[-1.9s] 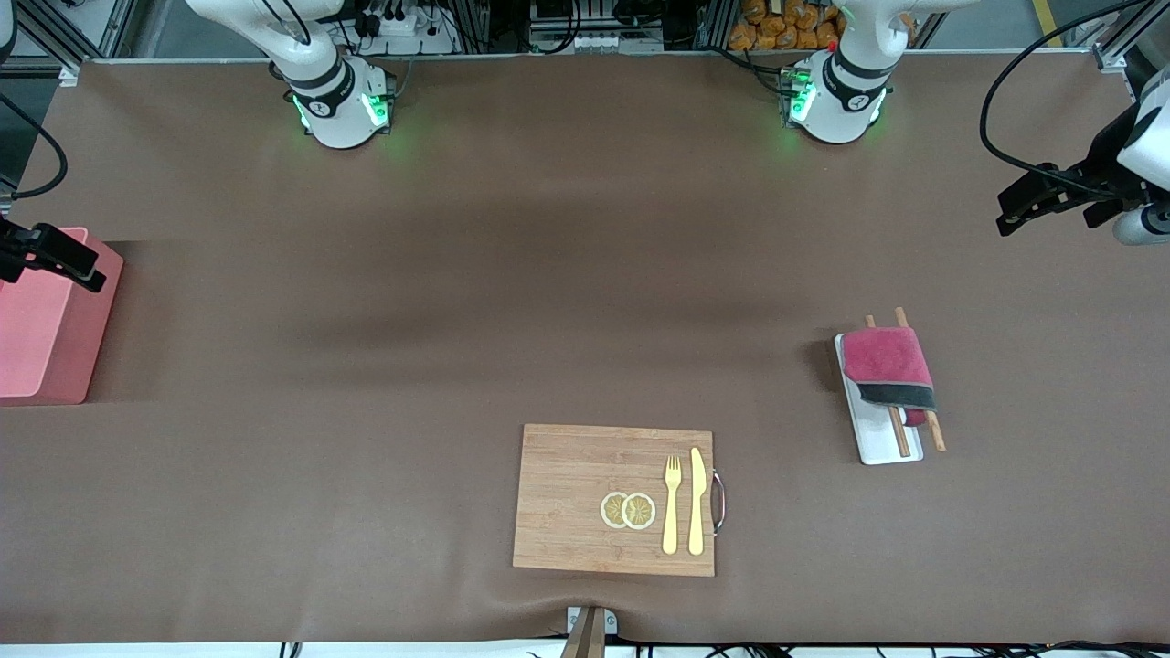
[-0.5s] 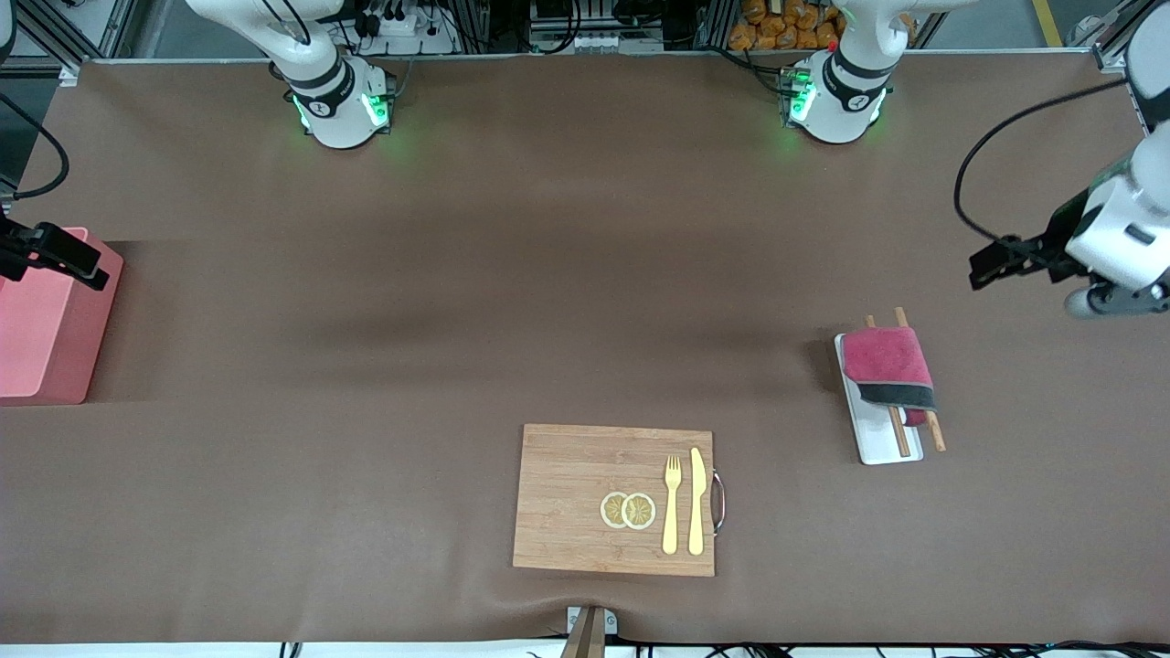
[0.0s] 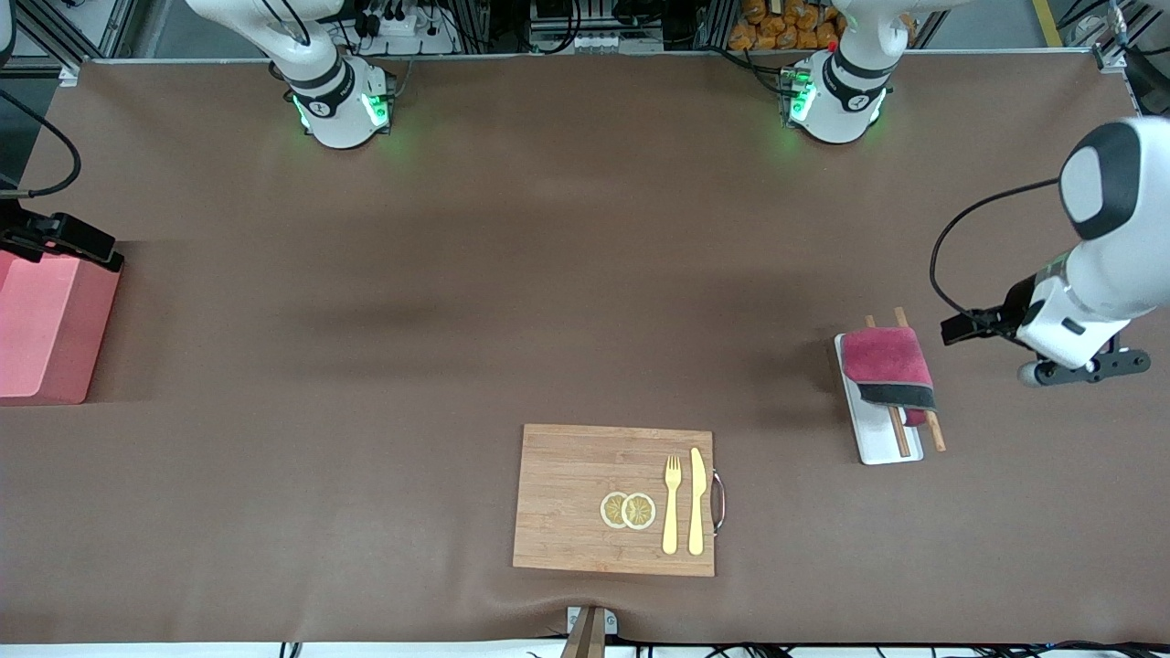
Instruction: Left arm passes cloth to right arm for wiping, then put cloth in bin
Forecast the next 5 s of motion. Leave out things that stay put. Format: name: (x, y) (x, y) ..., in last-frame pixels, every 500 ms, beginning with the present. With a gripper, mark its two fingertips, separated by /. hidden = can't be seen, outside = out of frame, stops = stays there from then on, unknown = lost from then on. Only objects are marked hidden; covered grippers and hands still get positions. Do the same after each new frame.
pink and grey cloth: (888, 371) (888, 371) (888, 371) (888, 371) (882, 369) (866, 363) (850, 358) (760, 335) (641, 320) (542, 326) (487, 325)
robot's left gripper: (948, 339)/(1009, 330) (924, 362)/(970, 355) (912, 369)/(954, 363) (908, 370)/(943, 365) (908, 369)/(931, 366) (915, 369)/(918, 368) (886, 361)/(888, 361) (764, 327)/(767, 327) (645, 312)/(647, 311) (543, 320)/(545, 319) (486, 320)/(488, 319)
robot's right gripper: (45, 256)/(118, 265) (61, 260)/(132, 267) (68, 261)/(138, 268) (69, 259)/(139, 266) (69, 259)/(139, 266) (69, 258)/(138, 265) (118, 232)/(175, 252) (222, 194)/(265, 235) (341, 200)/(370, 257) (410, 267)/(426, 328) (454, 296)/(466, 354)

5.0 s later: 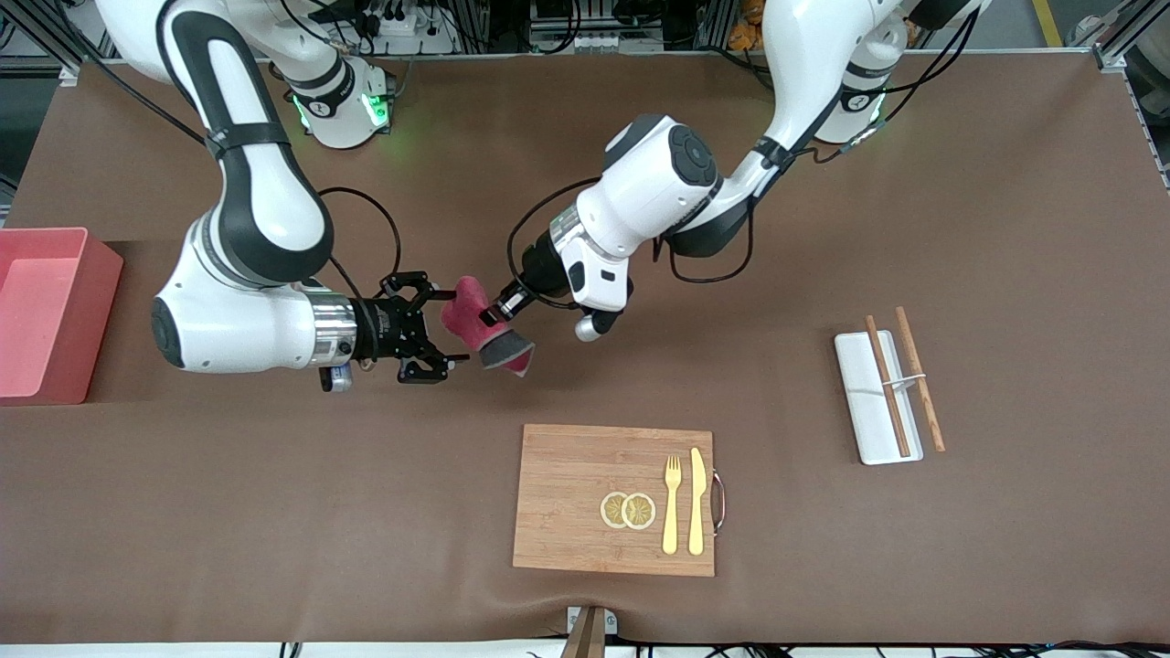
pink and grey cloth: (484, 325) (486, 319) (486, 316) (464, 337) (429, 365) (338, 395) (191, 401) (209, 407) (263, 413) (384, 387) (428, 370)
robot's left gripper: (485, 320)/(486, 318) (476, 322)/(478, 321) (477, 323)/(478, 322) (498, 355)/(515, 335) (604, 382)/(639, 344) (746, 372)/(799, 345) (873, 354)/(935, 339) (915, 318)/(982, 306) (925, 310)/(995, 299) (974, 283)/(1050, 278) (991, 270)/(1067, 263)
robot's right gripper: (455, 296)/(467, 354) (473, 307)/(482, 336) (480, 321)/(481, 324) (451, 336)/(453, 339) (420, 373)/(422, 375) (318, 405)/(321, 406) (176, 412)/(179, 412) (121, 430)/(125, 429) (243, 428)/(246, 428) (370, 398)/(373, 399) (416, 379)/(418, 380)

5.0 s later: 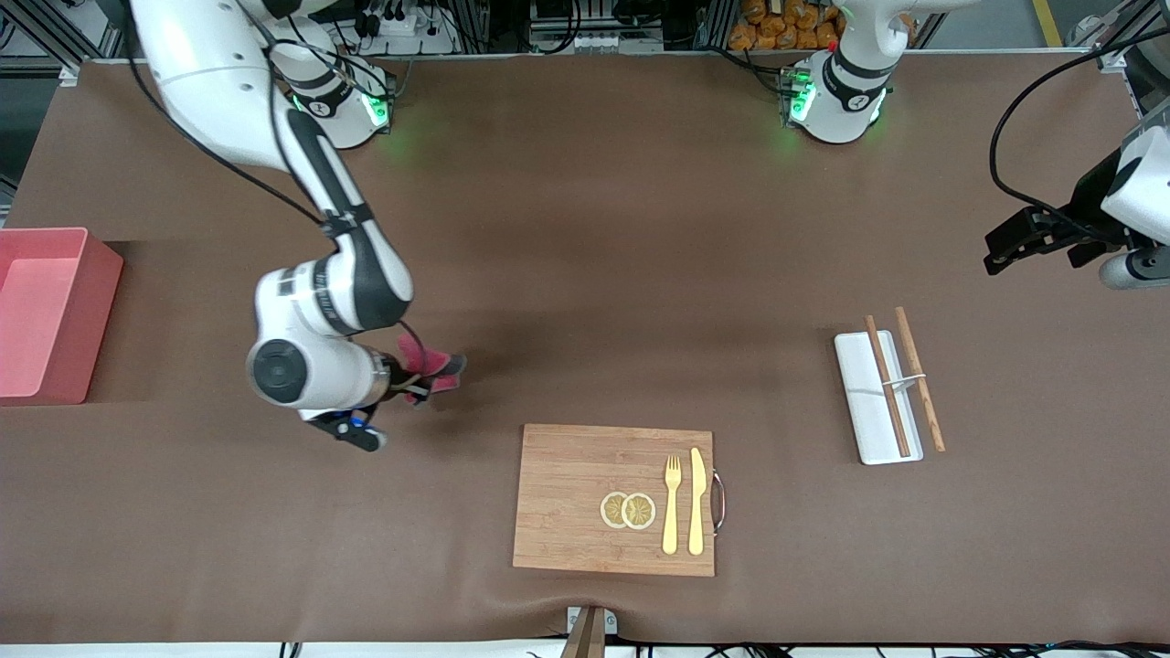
pink and grey cloth: (430, 369) (268, 351) (107, 333) (4, 324) (9, 336) (24, 355) stops
robot's right gripper: (412, 380)/(414, 381) (255, 399)/(258, 399) (63, 375)/(66, 374) outside outside outside outside/(39, 327) (109, 339)/(171, 338) (154, 321)/(216, 324) (147, 295)/(207, 300) (138, 293)/(200, 297)

